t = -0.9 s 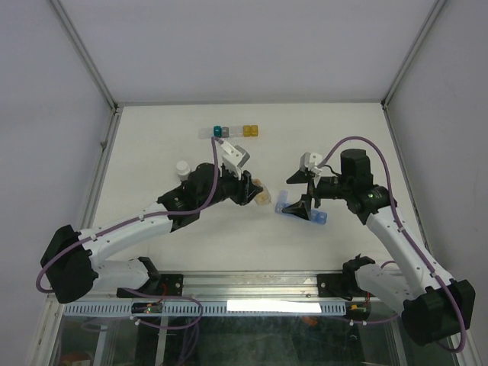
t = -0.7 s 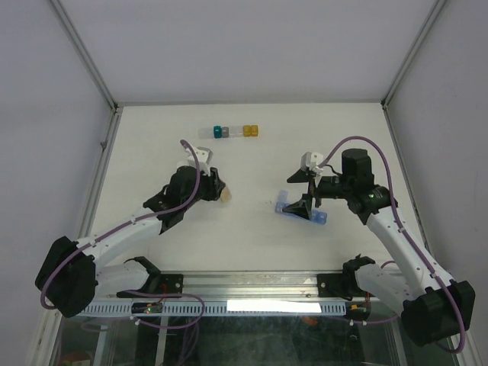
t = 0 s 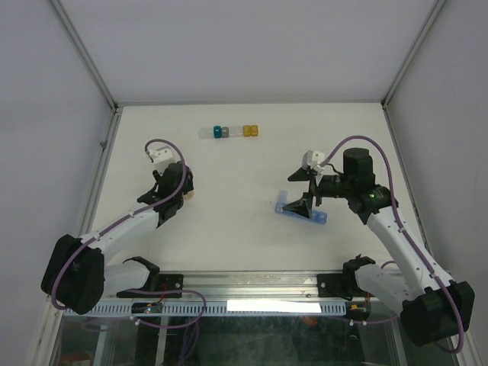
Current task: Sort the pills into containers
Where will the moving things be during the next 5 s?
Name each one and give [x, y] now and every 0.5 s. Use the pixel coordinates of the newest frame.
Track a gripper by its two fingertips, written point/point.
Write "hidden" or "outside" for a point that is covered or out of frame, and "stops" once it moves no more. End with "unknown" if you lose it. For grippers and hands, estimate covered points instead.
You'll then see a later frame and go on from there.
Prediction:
robot's left gripper: [174, 183]/[185, 178] [185, 163]/[207, 161] [242, 170]/[254, 176] [259, 174]/[268, 179] [265, 180]/[273, 185] [269, 183]/[276, 188] [269, 183]/[276, 188] [275, 183]/[282, 188] [278, 189]/[282, 193] [277, 196]/[281, 200] [280, 204]/[282, 205]
robot's right gripper: [283, 206]/[288, 179] [286, 211]/[289, 184] [293, 215]/[297, 189] [298, 220]/[301, 199] [299, 221]/[302, 203] [298, 219]/[302, 203] [297, 216]/[302, 199] [296, 221]/[298, 206] [296, 218]/[298, 208] stops

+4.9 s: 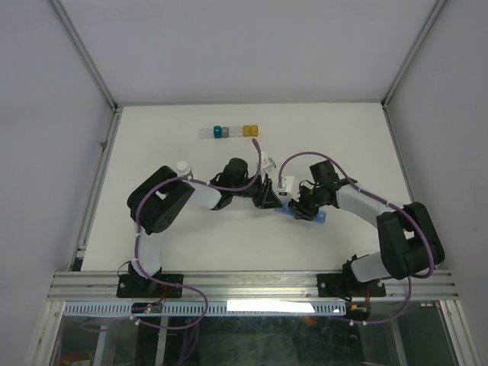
robot's left gripper: [281, 203]/[282, 205] [281, 202]/[281, 202] [284, 199]/[284, 200] [281, 207]/[281, 207] [278, 199]/[279, 201] [288, 200]/[289, 201] [291, 204]/[292, 205] [291, 203]/[292, 204] [291, 203]/[292, 204] [289, 202]/[290, 203] [288, 201]/[289, 201]
robot's right gripper: [295, 216]/[297, 207] [295, 216]/[297, 207] [295, 216]/[297, 207] [295, 216]/[297, 207] [294, 220]/[298, 204] [302, 209]/[306, 197] [305, 204]/[305, 204] [303, 213]/[303, 213] [301, 203]/[302, 200] [295, 203]/[295, 203] [294, 203]/[294, 202]

